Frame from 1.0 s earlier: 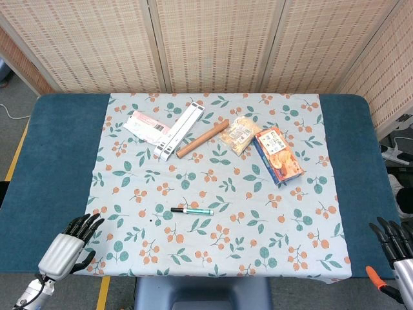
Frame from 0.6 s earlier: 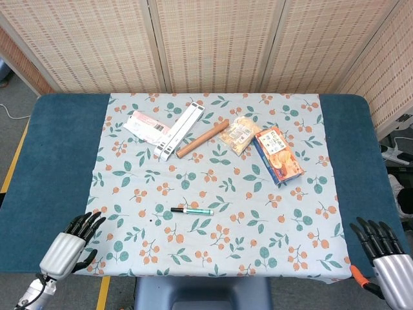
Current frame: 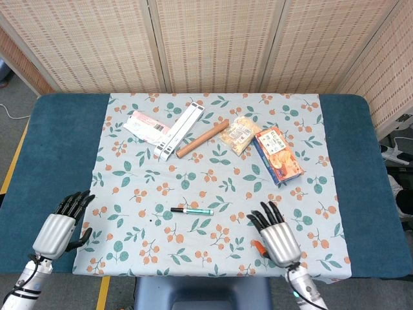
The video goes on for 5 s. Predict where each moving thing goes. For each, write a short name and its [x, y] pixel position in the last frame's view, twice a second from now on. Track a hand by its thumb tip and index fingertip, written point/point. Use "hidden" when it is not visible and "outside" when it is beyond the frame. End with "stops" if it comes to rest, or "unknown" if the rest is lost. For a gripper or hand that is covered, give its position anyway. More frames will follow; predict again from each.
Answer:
left robot hand: [90, 229]/[95, 196] [85, 222]/[87, 189] [84, 221]/[85, 188] [82, 221]/[83, 187] [82, 221]/[83, 187] [94, 224]/[99, 194] [133, 216]/[138, 202] [155, 215]/[159, 202] [166, 216]/[171, 202] [169, 215]/[173, 205] [171, 215]/[173, 208]
right robot hand: [255, 242]/[248, 216] [213, 220]/[206, 200] [201, 216]/[195, 199] [194, 216]/[190, 203] [196, 218]/[192, 206] [199, 215]/[195, 202] [198, 216]/[195, 204] [193, 215]/[189, 202] [190, 215]/[185, 201] stops

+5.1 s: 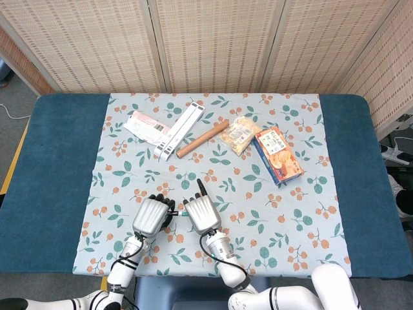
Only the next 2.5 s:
teal and white marker body: [190, 214] [191, 214] [194, 212] [202, 211] [210, 212] [210, 209]
black marker cap: [172, 213] [172, 212] [173, 210] [171, 206] [165, 208] [168, 211]
left robot hand: [171, 215]/[173, 209] [172, 214]/[174, 207] [172, 212]/[174, 206] [169, 209]/[170, 202] [162, 211]/[165, 200] [161, 214]/[169, 189]
right robot hand: [189, 216]/[185, 202] [189, 216]/[185, 202] [192, 214]/[188, 200] [198, 213]/[194, 199] [207, 213]/[203, 198] [209, 212]/[201, 191]

